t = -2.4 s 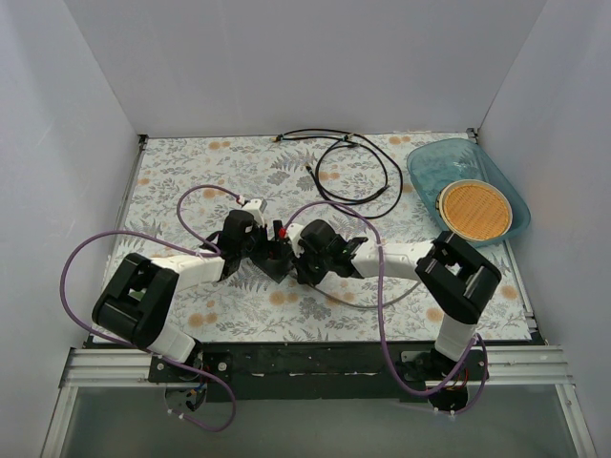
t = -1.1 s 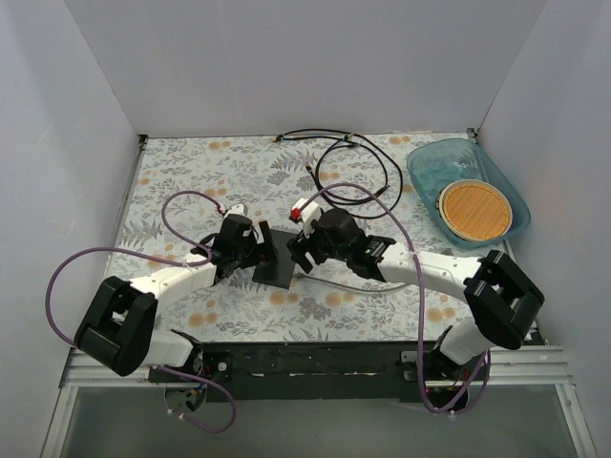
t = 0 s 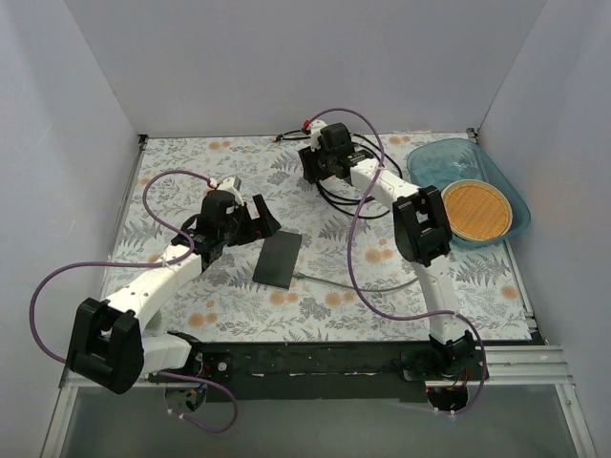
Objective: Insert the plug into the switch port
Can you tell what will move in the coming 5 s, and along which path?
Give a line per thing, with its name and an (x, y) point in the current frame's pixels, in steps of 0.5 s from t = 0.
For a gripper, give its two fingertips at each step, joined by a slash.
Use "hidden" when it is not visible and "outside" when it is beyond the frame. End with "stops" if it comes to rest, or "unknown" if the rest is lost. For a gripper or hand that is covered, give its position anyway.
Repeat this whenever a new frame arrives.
black network cable: (349, 174) (350, 174) (351, 175) (353, 179) (353, 186) (353, 193) (353, 199) (353, 202) stops
robot's left gripper: (251, 233)/(279, 224) (254, 234)/(282, 227) (255, 235)/(282, 229) (255, 235)/(282, 229) (261, 233)/(286, 228) (274, 234)/(294, 229) (280, 234)/(295, 230) (290, 229)/(292, 229) (287, 238)/(289, 237) stops
robot's right gripper: (305, 177)/(319, 170) (300, 174)/(313, 167) (313, 174)/(317, 173) (316, 196)/(316, 196) (315, 219)/(315, 219) (303, 236)/(303, 236) (299, 237)/(299, 237) (298, 242)/(298, 242) (289, 252)/(298, 238) (293, 254)/(302, 242) (290, 253)/(297, 244)

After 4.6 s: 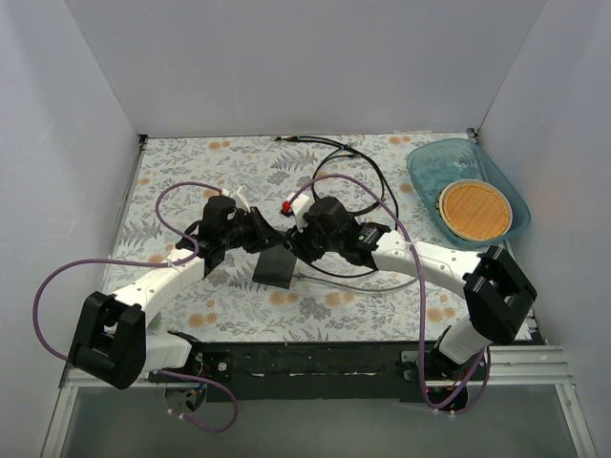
robot's left gripper: (284, 240)/(285, 239) (284, 240)/(285, 239) (274, 243)/(291, 235) (255, 239)/(281, 229) (254, 245)/(281, 238) (266, 246)/(290, 241) (270, 244)/(293, 240) (269, 248)/(292, 243) (262, 252)/(285, 246) stops
robot's right gripper: (293, 252)/(302, 241) (290, 253)/(294, 247) (292, 251)/(292, 251) (307, 255)/(307, 255) (317, 268)/(317, 268) (321, 273)/(321, 273) (319, 270)/(319, 270) (318, 271)/(318, 271) (315, 275)/(315, 275) stops

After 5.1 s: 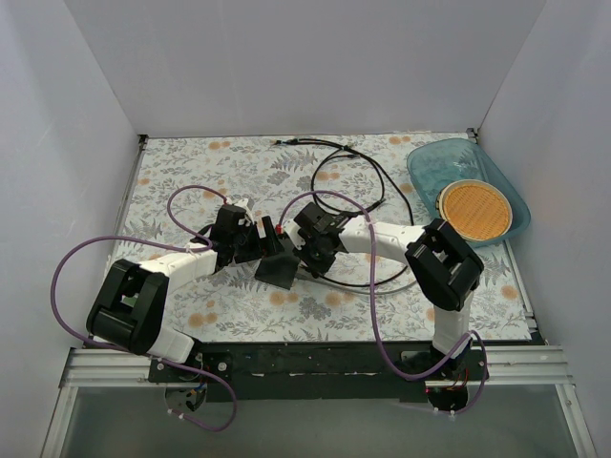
gray network cable: (373, 287) (371, 288) (370, 289) (370, 289) (370, 289) (370, 290) (369, 293) (369, 297) (368, 298) (368, 299) (367, 305)
robot's right gripper: (315, 276)/(315, 276) (312, 278)/(312, 278) (311, 278)/(311, 278) (312, 277)/(312, 277) (311, 277)/(311, 277) (309, 279)/(309, 279) (306, 281)/(306, 281) (305, 282)/(305, 282) (302, 284)/(302, 284) stops

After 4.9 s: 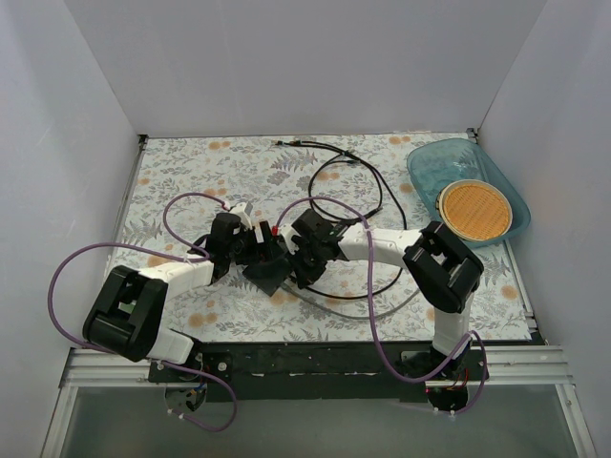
gray network cable: (367, 305) (367, 304) (367, 303) (368, 299) (368, 292) stops
robot's left gripper: (262, 255)/(284, 251) (261, 256)/(282, 253) (262, 256)/(284, 253) (256, 256)/(282, 250) (252, 257)/(278, 248) (248, 245)/(275, 236) (245, 228)/(273, 221) (244, 234)/(273, 226) (245, 238)/(274, 230) (244, 242)/(273, 234) (246, 244)/(274, 236)
robot's right gripper: (299, 284)/(299, 284) (300, 281)/(300, 281) (299, 282)/(299, 282) (298, 278)/(299, 277) (298, 271)/(308, 263) (310, 249)/(329, 236) (323, 199)/(344, 191) (310, 195)/(325, 190) (310, 207)/(310, 206) (319, 196)/(319, 196) (338, 168)/(338, 168)

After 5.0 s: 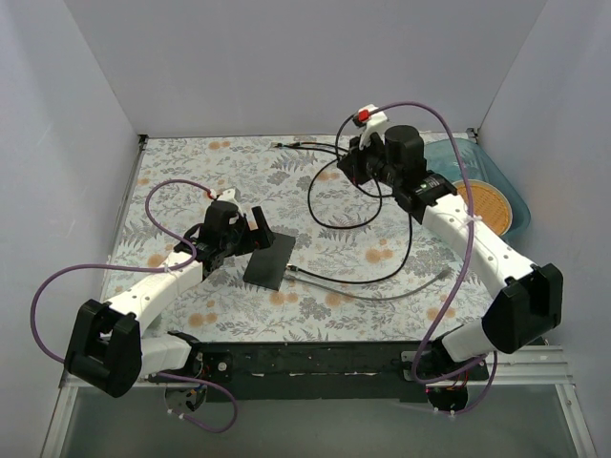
black network cable: (343, 177) (343, 200) (342, 208) (342, 208) (342, 208) (342, 208) (339, 209) (342, 209) stops
robot's left gripper: (246, 244)/(274, 236) (248, 244)/(276, 236) (249, 244)/(277, 236) (252, 242)/(280, 236) (300, 219)/(322, 220) (314, 227)/(316, 227) (303, 231)/(304, 231) (307, 231)/(309, 230) (307, 229)/(308, 228) (307, 232)/(308, 232) (288, 232)/(312, 229)
robot's right gripper: (339, 163)/(339, 163) (331, 240)/(331, 240) (324, 239)/(341, 226) (330, 216)/(350, 212) (348, 214)/(368, 212) (359, 215)/(379, 213) (346, 219)/(363, 218) (319, 215)/(328, 214) (314, 208)/(318, 209) (311, 203)/(311, 203) (314, 195)/(314, 195)

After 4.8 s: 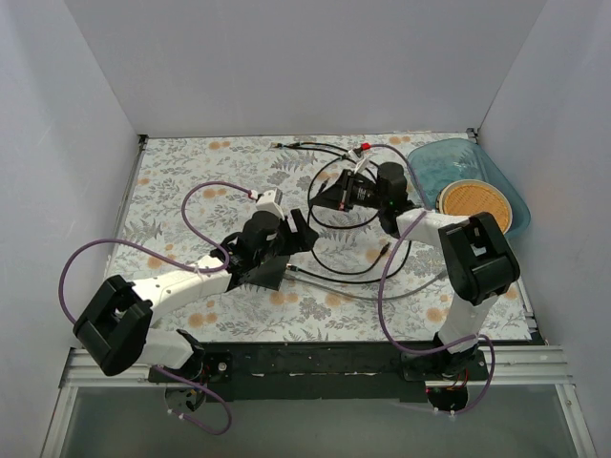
robot's left gripper: (294, 236)/(316, 233) (281, 206)/(300, 205) (303, 209)/(314, 212) (309, 210)/(315, 212) (310, 209)/(311, 210) (297, 210)/(299, 209) (296, 208)/(298, 207) (296, 208)/(298, 208) (296, 209)/(298, 209) (296, 209)/(297, 209) (260, 211)/(287, 201)
robot's right gripper: (311, 200)/(311, 200) (322, 217)/(322, 217) (313, 236)/(313, 236) (309, 241)/(309, 241) (310, 240)/(311, 238) (305, 229)/(316, 216) (299, 225)/(305, 219) (297, 222)/(302, 218) (297, 225)/(300, 222) (299, 226)/(299, 226) (309, 232)/(309, 232)

